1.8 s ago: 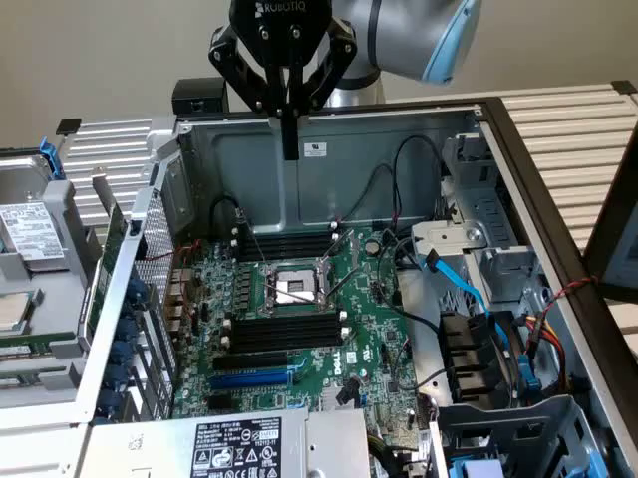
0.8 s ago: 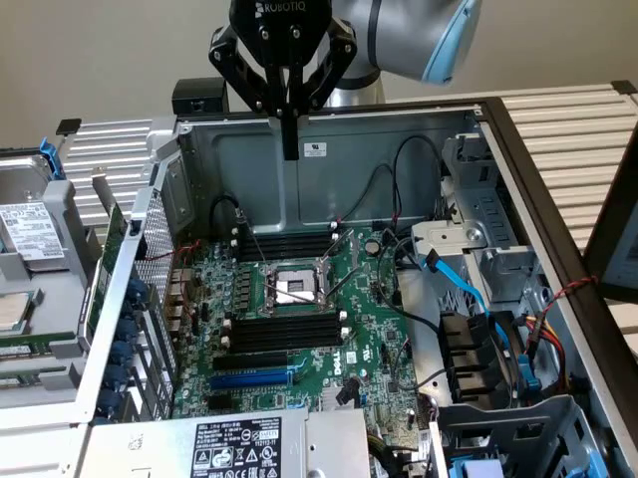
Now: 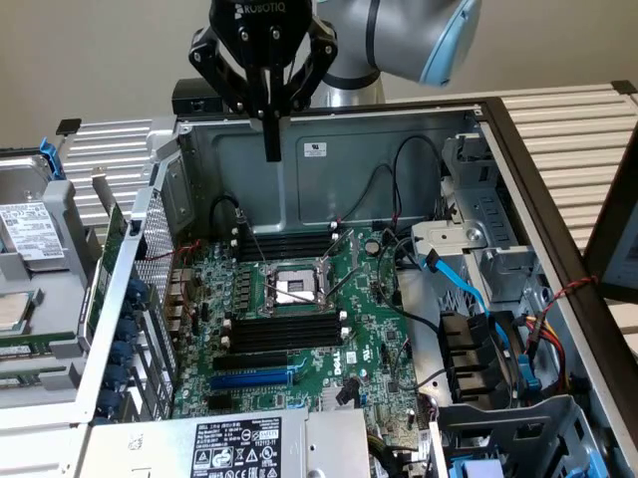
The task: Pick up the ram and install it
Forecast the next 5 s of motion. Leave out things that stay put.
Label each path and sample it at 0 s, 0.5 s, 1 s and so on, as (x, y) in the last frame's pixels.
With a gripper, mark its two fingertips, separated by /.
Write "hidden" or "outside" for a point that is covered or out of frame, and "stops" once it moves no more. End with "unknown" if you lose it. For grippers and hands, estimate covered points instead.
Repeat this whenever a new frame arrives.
black Robotiq gripper: (270, 161)/(278, 161) (251, 163)/(259, 162) (228, 165)/(236, 165) (204, 167)/(212, 167) (178, 170)/(186, 170) (153, 172)/(161, 172) (128, 175)/(136, 174) (104, 178)/(112, 177) (81, 181)/(89, 180) (57, 185)/(65, 184) (35, 189)/(43, 188)

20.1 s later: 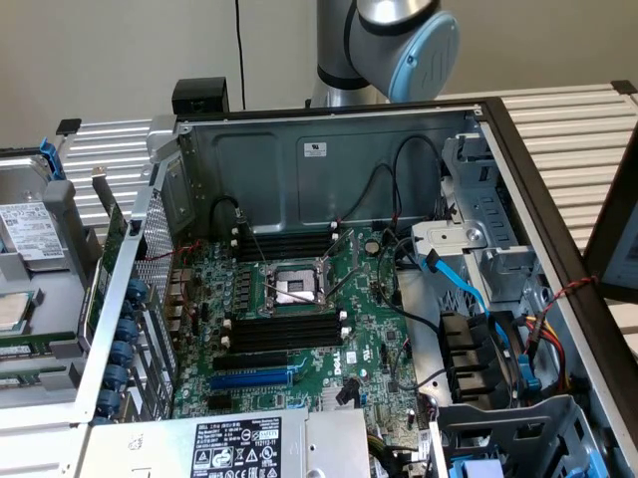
black Robotiq gripper: outside outside outside outside outside outside (0, 332)/(2, 297) (0, 337)/(4, 303) (0, 343)/(5, 309) (0, 349)/(7, 315) (0, 355)/(8, 321)

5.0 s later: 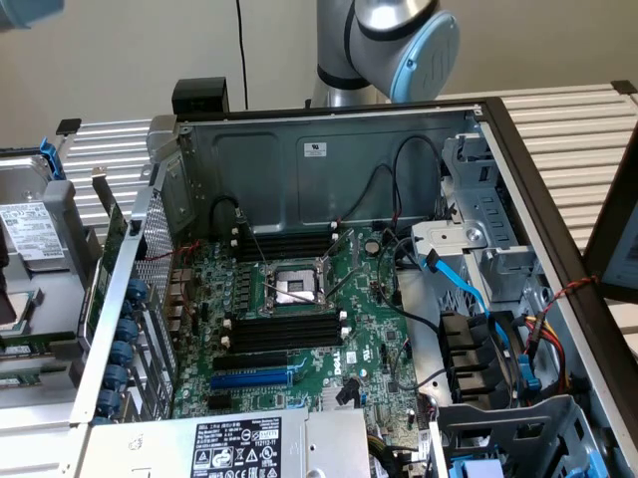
green RAM stick: (12, 380) (12, 380) (12, 380) (12, 380) (12, 380) (12, 380) (12, 379) (11, 371) (10, 359) (7, 344) (5, 329)
black Robotiq gripper: (0, 355)/(8, 321) (1, 364)/(11, 330) (6, 373)/(13, 339) (12, 379)/(19, 348) (18, 384)/(23, 357) (20, 386)/(25, 369) (23, 383)/(25, 377) (21, 373)/(23, 368) outside outside outside

